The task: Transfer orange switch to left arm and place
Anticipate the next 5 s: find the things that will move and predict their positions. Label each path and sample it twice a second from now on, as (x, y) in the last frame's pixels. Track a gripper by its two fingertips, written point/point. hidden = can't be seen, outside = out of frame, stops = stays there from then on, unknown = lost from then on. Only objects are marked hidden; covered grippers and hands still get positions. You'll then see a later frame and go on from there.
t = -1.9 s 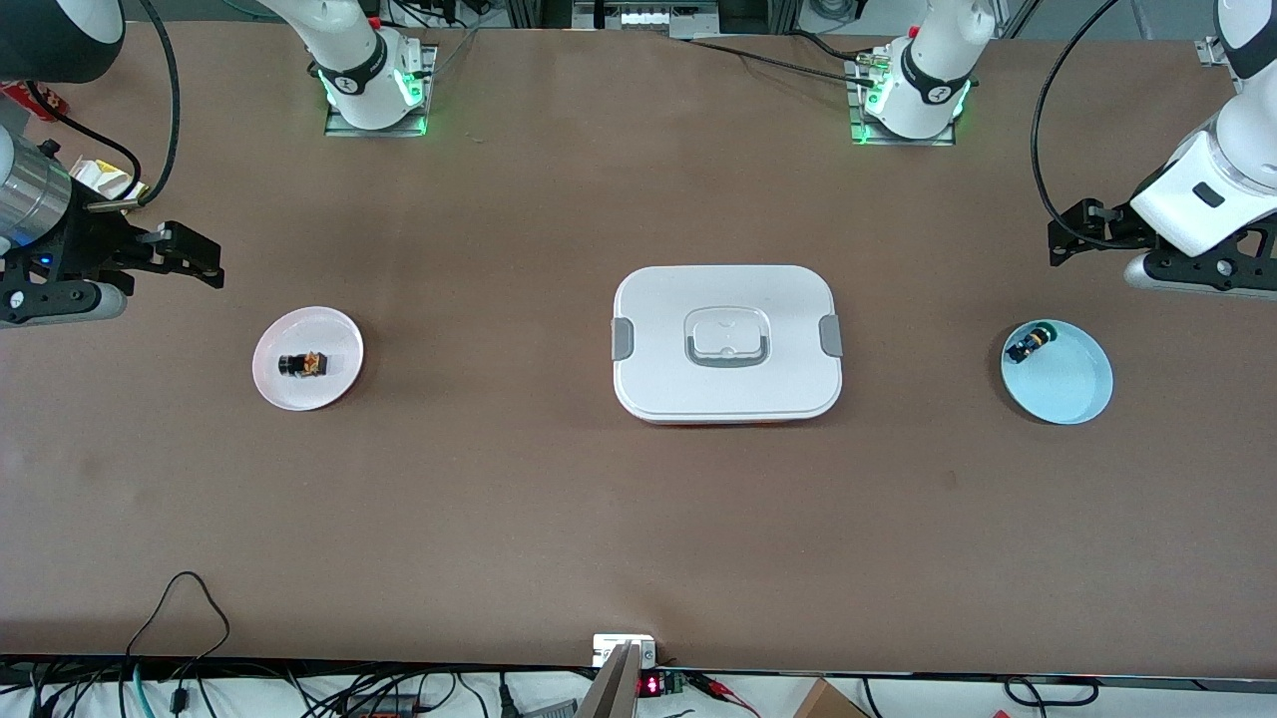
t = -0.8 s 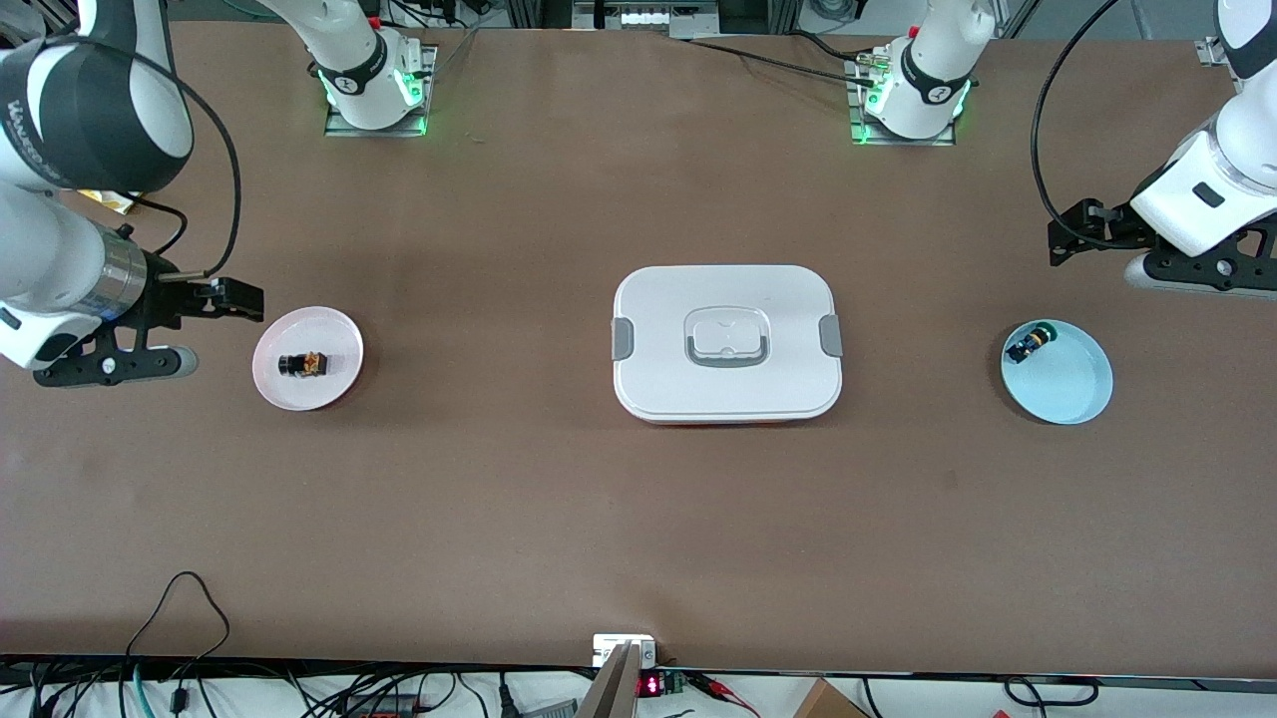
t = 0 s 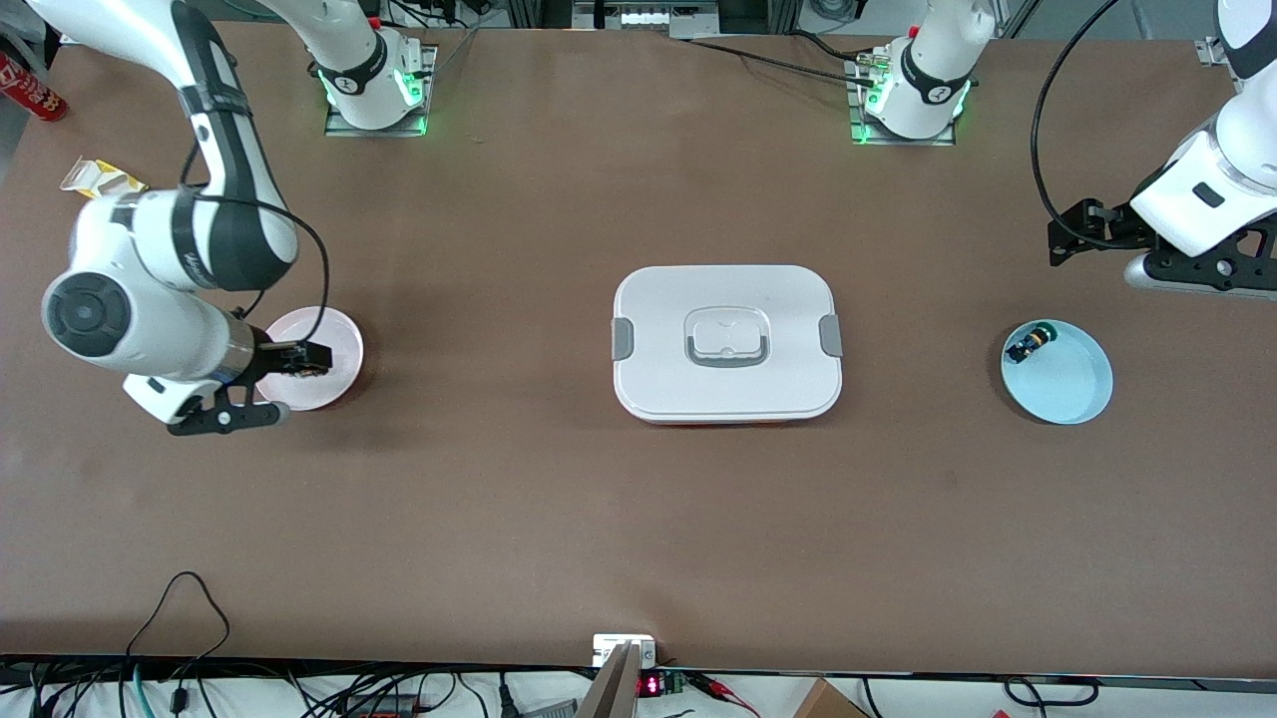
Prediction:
orange and black switch: hidden hidden (303, 365) (303, 365) (303, 365) (303, 365) (303, 365) (303, 365) (303, 365) (342, 362) (396, 357)
robot's right gripper: (258, 373)/(321, 367) (285, 398)/(344, 390) (258, 403)/(314, 400) (275, 391)/(329, 387) (279, 385)/(332, 381) (275, 378)/(328, 375) (273, 376)/(326, 373) (278, 367)/(330, 364) (281, 363)/(329, 360) (281, 365)/(321, 361) (296, 377)/(341, 365)

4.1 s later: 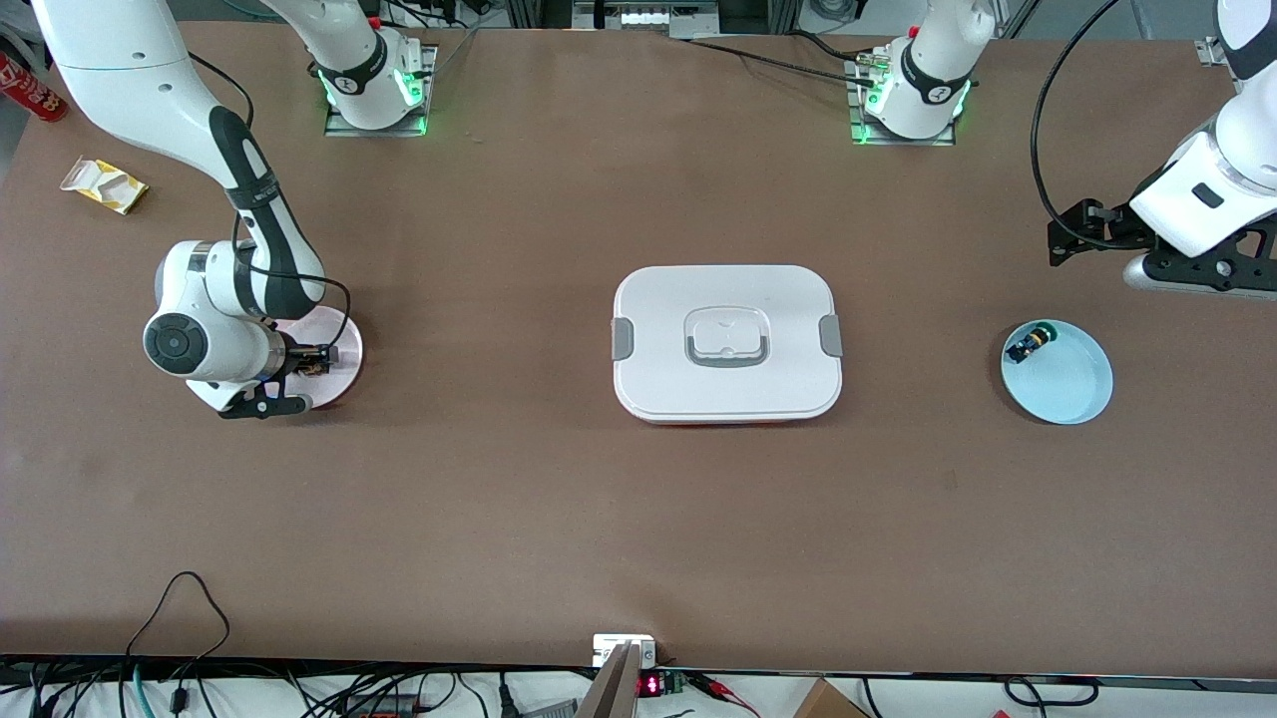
orange and black switch: (303, 365) (358, 360) (413, 355) (485, 337) (578, 269) (690, 207) (735, 180) (751, 176) (755, 173) stops
robot's left gripper: (1054, 259)/(1135, 267) (1054, 259)/(1135, 267) (1052, 259)/(1134, 267) (1047, 243)/(1127, 251) (983, 208)/(1045, 225) (919, 155)/(947, 181) (852, 191)/(846, 213) (818, 167)/(802, 192) (789, 163)/(770, 191) (756, 154)/(746, 181) (743, 155)/(737, 172)
robot's right gripper: (286, 361)/(326, 358) (280, 368)/(321, 362) (324, 379)/(369, 364) (457, 355)/(496, 323) (558, 310)/(582, 264) (693, 232)/(704, 180) (741, 209)/(742, 154) (766, 207)/(765, 149) (770, 203)/(769, 145) stops

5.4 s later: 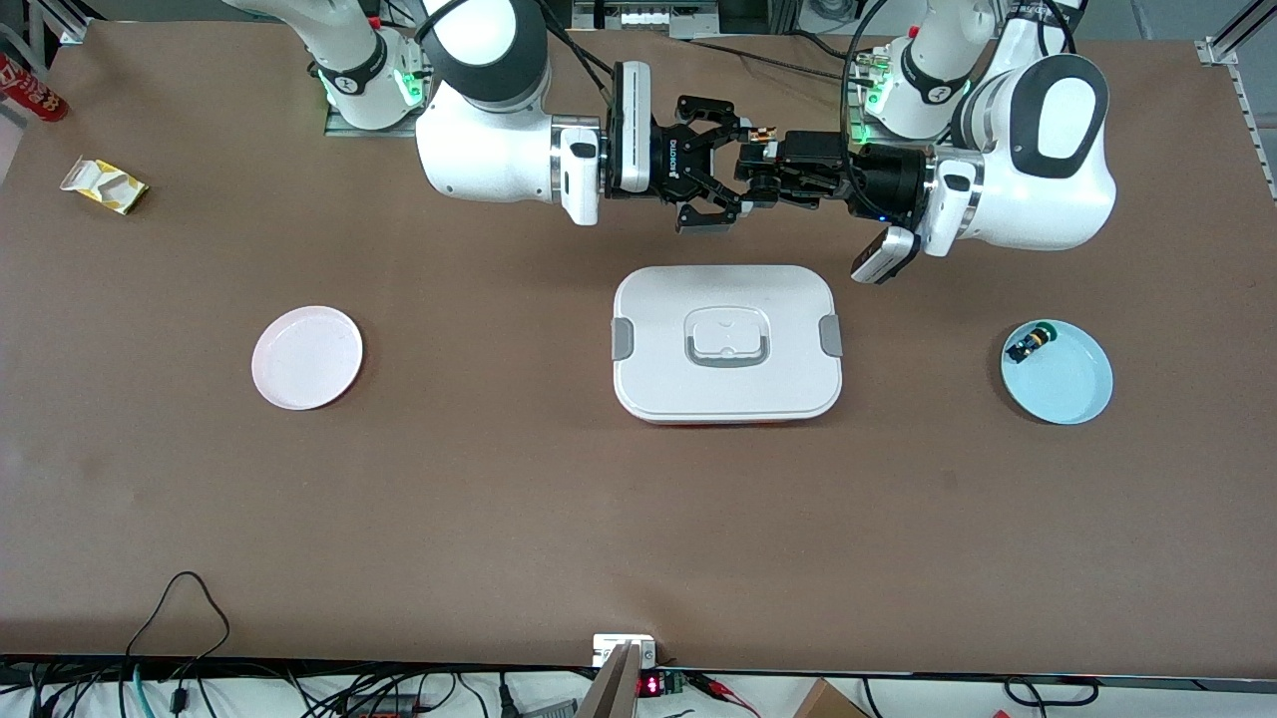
orange and black switch: (760, 166) (760, 166) (760, 166) (767, 167) (790, 207) (877, 263) hidden hidden hidden hidden hidden
robot's left gripper: (739, 153)/(736, 169) (741, 153)/(737, 168) (744, 155)/(740, 170) (747, 159)/(744, 174) (772, 195)/(777, 210) (851, 253)/(858, 262) (910, 274)/(916, 282) (963, 296)/(969, 305) (1028, 345)/(1032, 354) (1055, 363)/(1056, 371) (1068, 375)/(1069, 385)
robot's right gripper: (776, 196)/(775, 139) (777, 198)/(776, 135) (774, 203)/(773, 124) (752, 221)/(751, 141) (682, 254)/(675, 174) (628, 246)/(611, 163) (589, 247)/(581, 171) (521, 257)/(541, 208) (423, 254)/(472, 237) (263, 278)/(337, 277) (145, 292)/(229, 298)

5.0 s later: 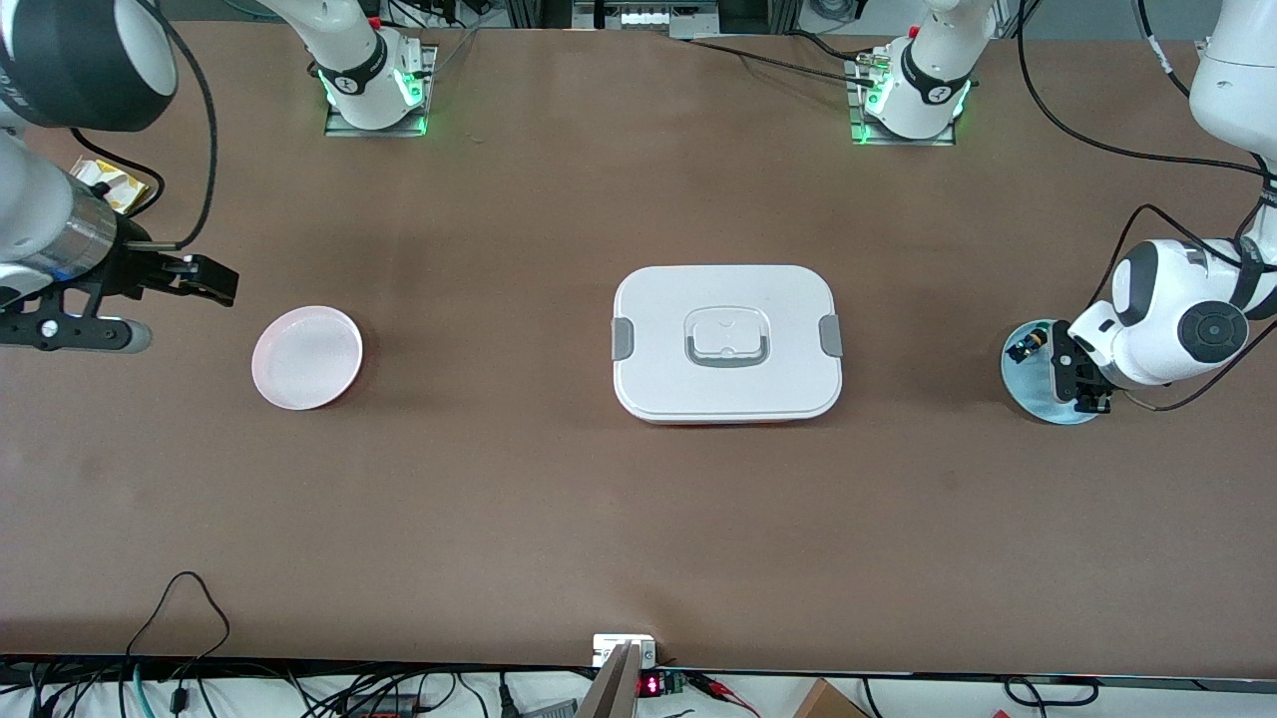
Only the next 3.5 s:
robot's left gripper: (1067, 375)/(1068, 386) (1065, 365)/(1066, 401) (1079, 355)/(1080, 407) (1106, 320)/(1122, 380) (1080, 285)/(1130, 335) (1024, 296)/(1096, 313) (1027, 270)/(1103, 271) (1037, 245)/(1112, 244)
robot's right gripper: (144, 292)/(227, 299) (140, 263)/(218, 266) (134, 252)/(214, 252) (152, 253)/(228, 250) (134, 251)/(214, 243) (137, 247)/(217, 244) stops

